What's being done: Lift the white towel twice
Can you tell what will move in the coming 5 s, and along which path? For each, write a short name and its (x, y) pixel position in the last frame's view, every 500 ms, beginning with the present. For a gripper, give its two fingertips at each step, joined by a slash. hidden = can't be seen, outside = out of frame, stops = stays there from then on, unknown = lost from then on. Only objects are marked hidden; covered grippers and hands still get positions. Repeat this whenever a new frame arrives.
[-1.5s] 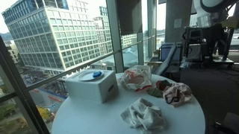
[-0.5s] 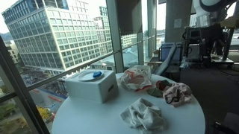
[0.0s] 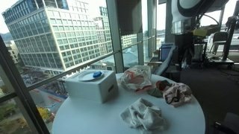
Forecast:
white towel: (143, 116) (143, 116) (143, 116) (143, 116) (143, 116) (143, 116) (143, 116) (145, 108) (153, 79) (153, 51) (153, 52)
gripper: (188, 64)/(179, 70) (162, 80)/(155, 88) (151, 91)/(143, 98) (148, 101)/(140, 109) (147, 103)/(139, 111) (148, 107)/(140, 116) (147, 110)/(144, 116) (150, 88)/(146, 94) (153, 54)/(149, 59) (157, 10)/(152, 14) (148, 16)/(145, 21)

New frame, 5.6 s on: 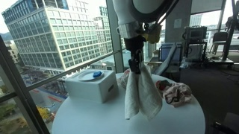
white towel: (142, 93) (140, 114) (140, 117) (140, 118) (140, 118) (140, 118) (140, 117) (141, 117) (142, 117) (140, 107) (138, 90)
gripper: (140, 68)/(138, 74) (141, 93)/(140, 100) (145, 110)/(144, 117) (143, 109)/(141, 118) (139, 104)/(137, 117) (135, 104)/(133, 116) (136, 108)/(135, 112) (138, 111)/(138, 112) (138, 106)/(138, 107) (136, 104)/(135, 105) (132, 76)/(132, 77)

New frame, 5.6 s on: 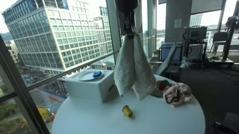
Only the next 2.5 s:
white towel: (134, 70) (130, 69) (110, 95) (111, 120) (111, 125) (111, 124)
small yellow tub with pink lid: (127, 111) (139, 108) (135, 108) (131, 110) (138, 108) (130, 110)
gripper: (131, 36)/(131, 37) (125, 34)/(125, 35) (108, 64)/(108, 66) (107, 99)/(107, 100) (109, 109)/(107, 114) (111, 87)/(103, 99)

